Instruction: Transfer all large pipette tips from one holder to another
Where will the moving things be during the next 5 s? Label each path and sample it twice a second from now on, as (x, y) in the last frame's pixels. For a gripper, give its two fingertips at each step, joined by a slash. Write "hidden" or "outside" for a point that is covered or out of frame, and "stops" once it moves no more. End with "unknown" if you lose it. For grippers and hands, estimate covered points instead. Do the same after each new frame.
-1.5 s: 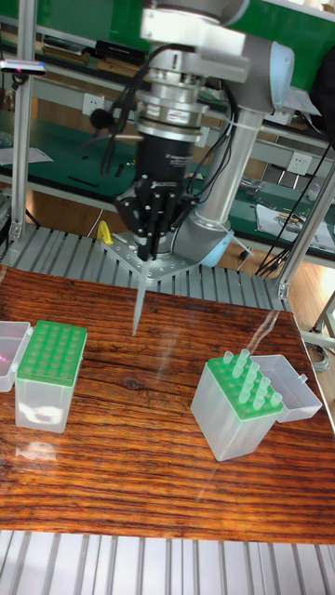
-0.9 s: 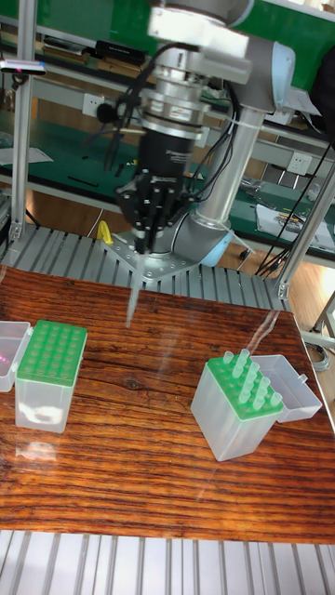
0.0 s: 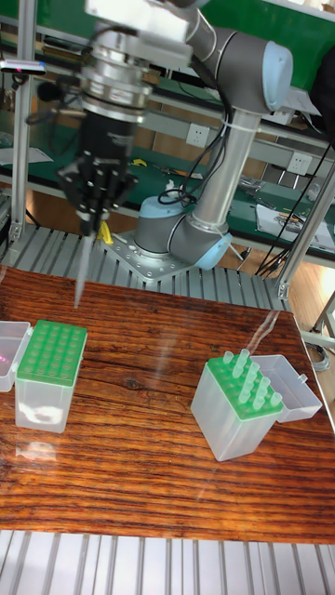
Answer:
translucent large pipette tip: (83, 268) (65, 273) (47, 278) (49, 280) (50, 281) (49, 283) (49, 285) (48, 291) (47, 296) (46, 306) (46, 324)
black two-finger gripper: (85, 234)/(95, 233) (66, 237)/(76, 237) (47, 240)/(57, 240) (47, 243)/(58, 243) (48, 244)/(59, 244) (48, 247)/(58, 247) (47, 249)/(58, 249) (46, 255)/(57, 255) (45, 261)/(56, 261) (44, 265)/(56, 264) (43, 266)/(58, 265)

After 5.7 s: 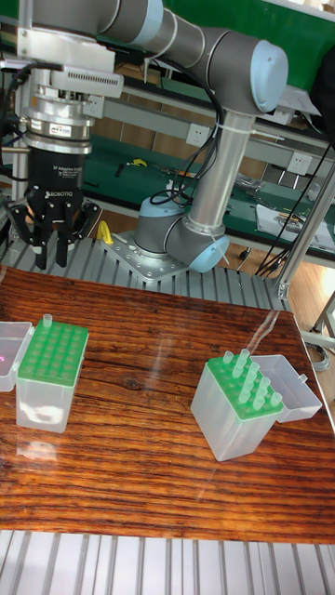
black two-finger gripper: (41, 268)/(62, 266) (56, 274)/(76, 272) (76, 282)/(94, 280) (106, 290)/(123, 289) (137, 296)/(151, 297) (161, 297)/(172, 298) (185, 299)/(194, 299) (187, 301)/(198, 300) (189, 304)/(203, 301) (211, 310)/(225, 309) (247, 321)/(259, 322)

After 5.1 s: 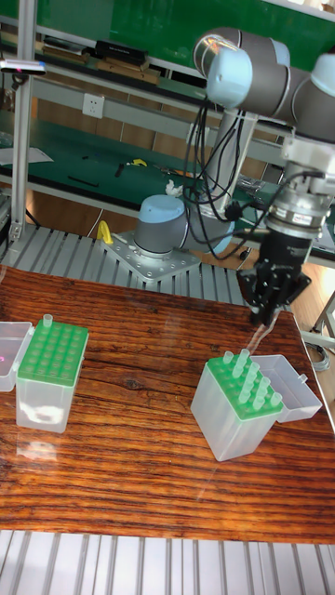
black two-finger gripper: (254, 323)/(266, 324) (251, 331)/(264, 333) (247, 340)/(262, 341) (244, 348)/(260, 350) (245, 344)/(261, 346) (245, 340)/(261, 341) (246, 336)/(262, 338) (243, 344)/(258, 346) (240, 351)/(256, 352) (241, 353)/(256, 354) (241, 355)/(256, 356)

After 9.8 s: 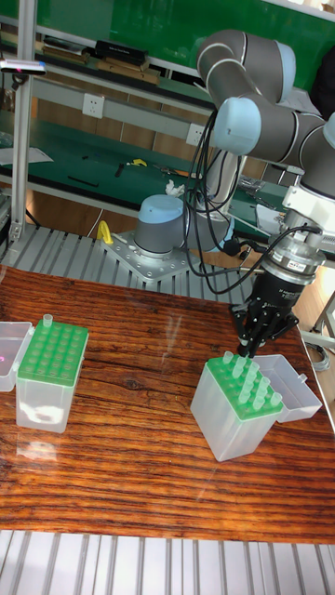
translucent large pipette tip: (232, 377) (233, 374) (236, 368) (239, 361) (241, 355) (245, 347) (248, 340) (251, 333) (250, 331) (249, 329) (250, 327)
clear tip box with green rack: (248, 403) (248, 401) (247, 401) (246, 401) (244, 400) stops
black two-finger gripper: (241, 355)/(251, 357) (242, 351)/(251, 353) (246, 344)/(255, 346) (250, 337)/(259, 340) (253, 330)/(263, 333) (257, 321)/(266, 324) (260, 313)/(269, 315) (262, 305)/(272, 308) (261, 303)/(271, 306) (260, 301)/(270, 304) (260, 299)/(270, 302)

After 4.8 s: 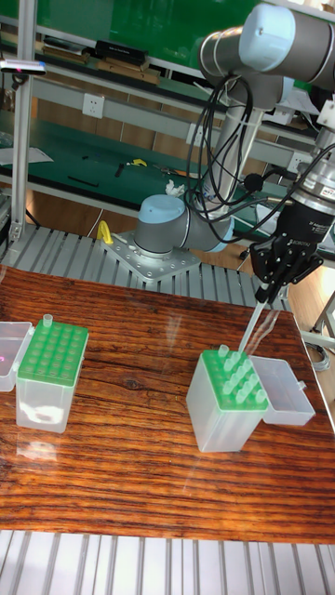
translucent large pipette tip: (249, 328) (251, 326) (252, 324) (252, 320) (249, 308) (243, 297) (224, 292) (205, 286) (191, 285) (177, 283) (169, 282)
black two-finger gripper: (260, 300)/(270, 303) (262, 297)/(272, 300) (264, 294)/(274, 297) (264, 290)/(274, 293) (260, 278)/(270, 281) (254, 268)/(264, 270) (234, 262)/(244, 265) (215, 257)/(224, 259) (200, 254)/(209, 256) (186, 252)/(195, 253) (177, 250)/(186, 252)

